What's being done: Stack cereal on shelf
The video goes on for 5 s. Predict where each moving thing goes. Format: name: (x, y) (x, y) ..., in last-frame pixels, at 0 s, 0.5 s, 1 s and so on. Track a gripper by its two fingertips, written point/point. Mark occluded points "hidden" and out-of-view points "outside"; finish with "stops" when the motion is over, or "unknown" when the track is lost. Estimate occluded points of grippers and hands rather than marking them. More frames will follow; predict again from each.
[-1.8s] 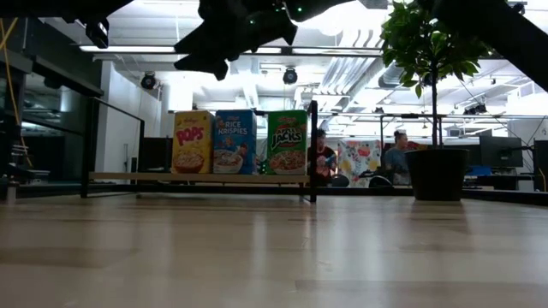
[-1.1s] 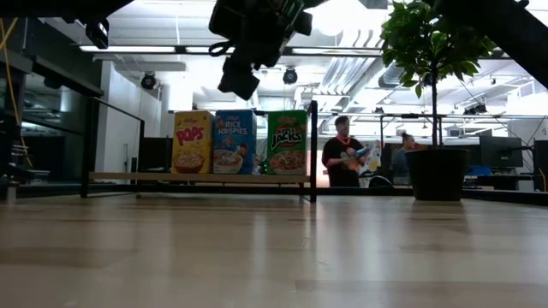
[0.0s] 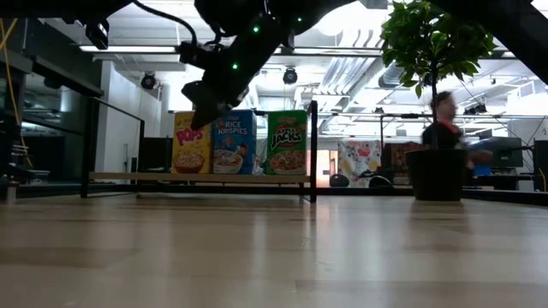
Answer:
robot's right gripper: (193, 127)/(193, 127) (201, 118)/(201, 118) (205, 117)/(205, 117) (191, 107)/(191, 107) (276, 156)/(276, 156) (308, 113)/(308, 113) (306, 108)/(306, 108) (307, 115)/(307, 115) stops

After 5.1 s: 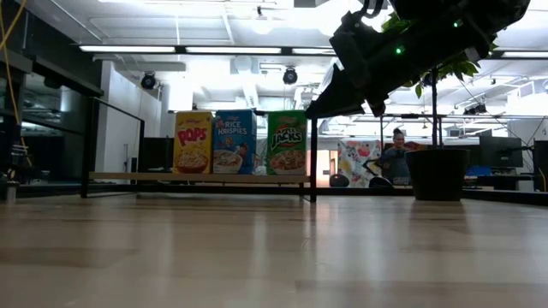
yellow Pops cereal box: hidden (169, 61) (171, 77) (174, 105) (177, 132) (184, 139) (189, 133) (193, 122) (191, 124) (190, 127) (193, 139)
robot's left gripper: outside (114, 25)/(91, 20) (186, 98)/(181, 97) (188, 129)/(184, 130) (188, 127)/(183, 129) (195, 126)/(189, 128) (192, 121)/(185, 126) (195, 106)/(189, 110) (196, 107)/(190, 110) (195, 108)/(189, 111) (198, 116)/(193, 121)

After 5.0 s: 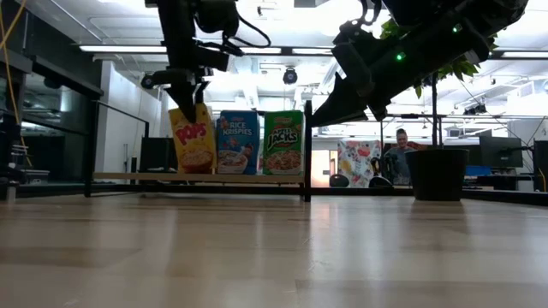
robot's left gripper: (198, 116)/(193, 121) (190, 116)/(183, 122) (188, 119)/(181, 123) (189, 117)/(180, 124) (193, 99)/(185, 106) (195, 59)/(187, 46) (180, 39)/(175, 22) (179, 33)/(175, 15) stops
robot's right gripper: (310, 124)/(310, 124) (310, 124)/(310, 124) (310, 124)/(310, 124) (310, 124)/(310, 124) (310, 124)/(310, 124) (274, 70)/(274, 70) (266, 78)/(266, 78) (258, 96)/(258, 96) (251, 106)/(251, 106) (258, 112)/(258, 112) (255, 113)/(255, 113)

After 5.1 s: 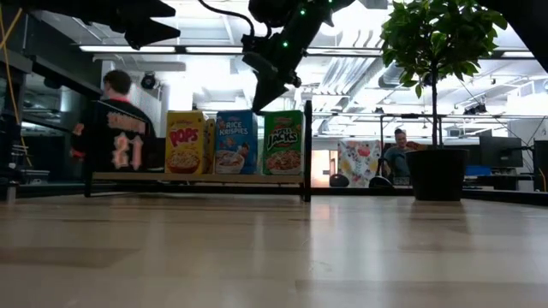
robot's left gripper: (179, 33)/(175, 15) (179, 33)/(175, 15) (179, 33)/(175, 15) (179, 33)/(175, 15) (179, 33)/(175, 15) (179, 34)/(175, 16) (167, 14)/outside (152, 44)/(148, 38) (146, 64)/(146, 63) (145, 63)/(145, 63) (143, 59)/(143, 59)
robot's right gripper: (254, 112)/(254, 112) (247, 107)/(247, 107) (255, 112)/(255, 112) (247, 115)/(247, 115) (250, 108)/(250, 108) (277, 118)/(277, 118) (330, 71)/(330, 71) (363, 51)/(363, 51) (363, 51)/(363, 51) (372, 55)/(372, 55) (391, 83)/(391, 83)

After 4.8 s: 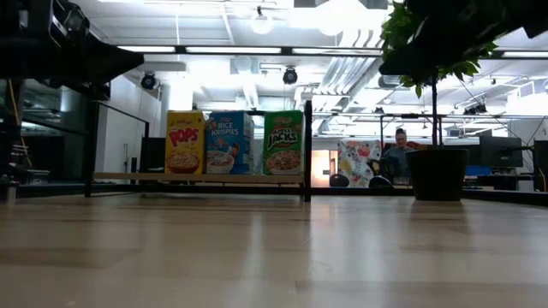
robot's right gripper: (380, 71)/(380, 71) (410, 65)/(410, 65) (425, 82)/(425, 82) (419, 85)/(419, 85) (420, 79)/(420, 79) stops

